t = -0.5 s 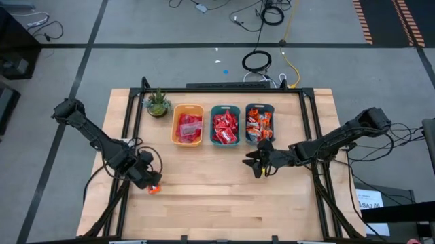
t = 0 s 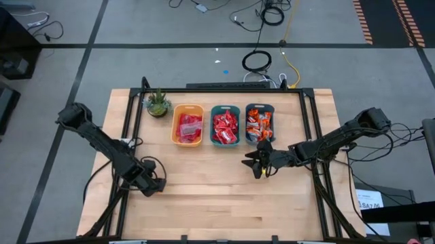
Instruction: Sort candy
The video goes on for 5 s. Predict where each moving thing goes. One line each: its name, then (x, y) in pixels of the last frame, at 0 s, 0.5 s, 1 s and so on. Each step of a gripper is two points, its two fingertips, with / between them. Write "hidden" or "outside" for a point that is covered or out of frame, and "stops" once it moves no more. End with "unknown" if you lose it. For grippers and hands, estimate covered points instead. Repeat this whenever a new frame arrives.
orange wrapped candy: hidden hidden (211, 127) (230, 120) (262, 107) (263, 119) (262, 124) stops
robot's left gripper: (146, 185)/(158, 189) (152, 182)/(155, 183) (187, 158)/(187, 158) (242, 116)/(242, 117) (263, 112)/(264, 113) (264, 115)/(265, 117) (263, 116)/(264, 118) (243, 129)/(243, 131) (213, 132)/(212, 135) (175, 148)/(174, 151) (169, 150)/(168, 154)
robot's right gripper: (242, 161)/(245, 155) (242, 163)/(244, 157) (244, 173)/(246, 166) (245, 173)/(247, 166) (248, 179)/(249, 172) (248, 179)/(249, 172) (248, 179)/(249, 172) (247, 178)/(249, 171) (245, 171)/(247, 164) (244, 152)/(246, 145) (248, 145)/(250, 139)

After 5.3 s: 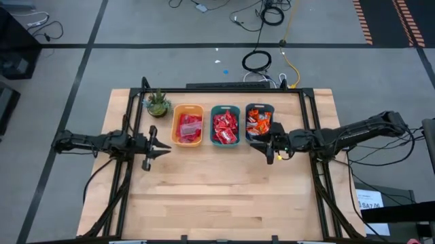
robot's right gripper: (250, 144)/(252, 137) (250, 139)/(253, 132) (259, 139)/(261, 133) (273, 131)/(274, 126) stops

